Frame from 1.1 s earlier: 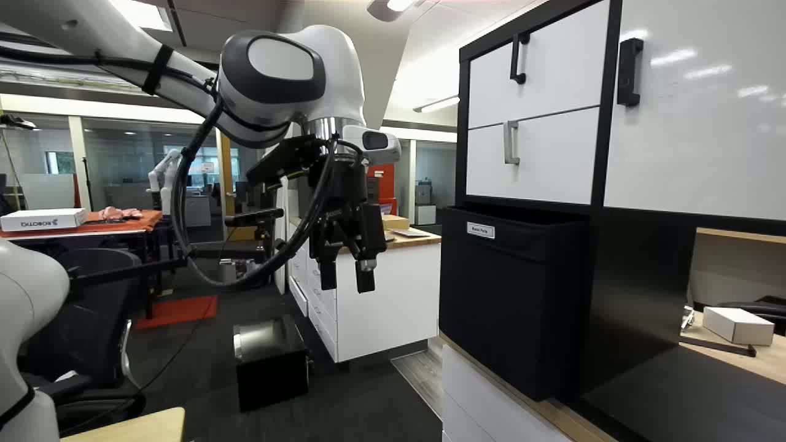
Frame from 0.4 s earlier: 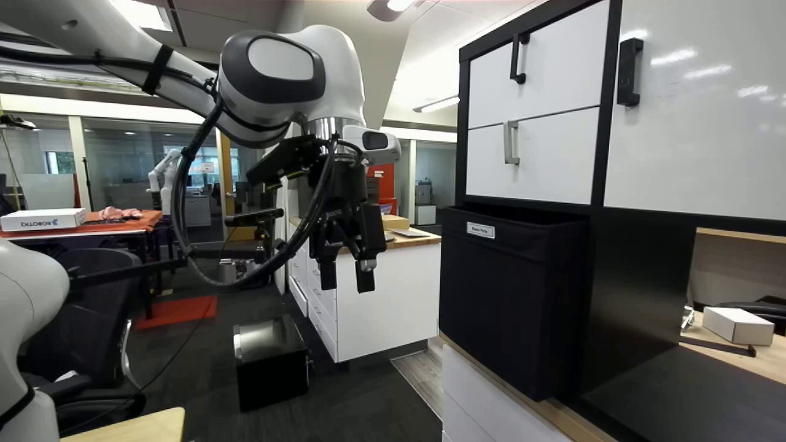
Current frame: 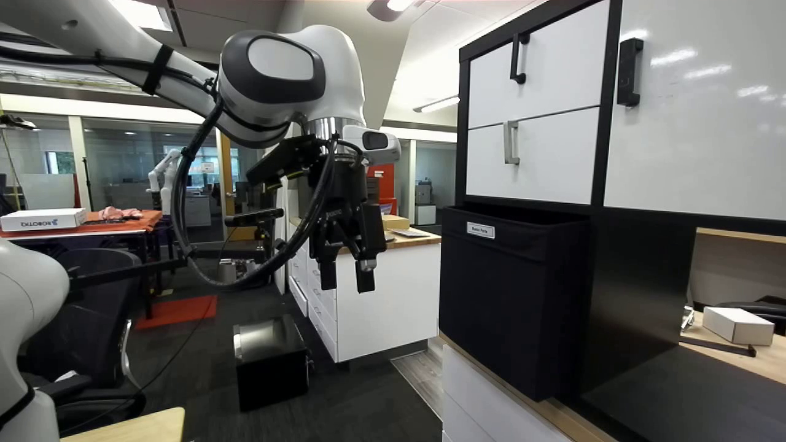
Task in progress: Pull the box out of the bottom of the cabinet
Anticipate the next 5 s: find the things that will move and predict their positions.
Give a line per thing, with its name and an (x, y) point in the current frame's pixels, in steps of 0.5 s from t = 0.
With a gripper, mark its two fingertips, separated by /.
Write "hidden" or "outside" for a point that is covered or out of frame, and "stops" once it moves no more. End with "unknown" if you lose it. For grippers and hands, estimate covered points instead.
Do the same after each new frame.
gripper: (366, 291)/(332, 289) (368, 290)/(334, 288) (389, 276)/(355, 273) (425, 260)/(389, 258) (450, 244)/(412, 246) (469, 231)/(425, 238) (485, 212)/(440, 224) (499, 213)/(456, 228) (506, 225)/(466, 242) (502, 236)/(476, 247) (498, 240)/(489, 244)

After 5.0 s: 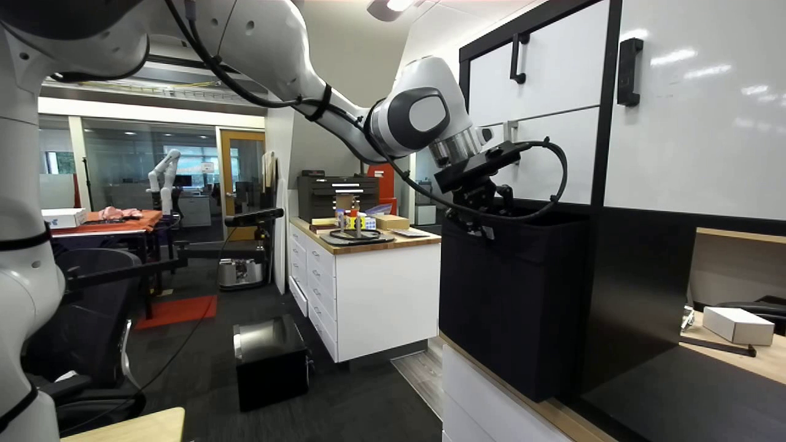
black fabric storage box: (515, 297) (515, 297) (514, 298) (511, 300) (508, 302) (505, 304) (502, 306) stops
gripper: (498, 240)/(489, 244) (496, 241)/(488, 244) (490, 243)/(483, 246) (483, 245)/(476, 248) (472, 247)/(465, 251) (461, 251)/(453, 255) (453, 254)/(444, 258) (452, 254)/(440, 260) (457, 248)/(423, 262) (462, 212)/(416, 231) (439, 203)/(388, 215)

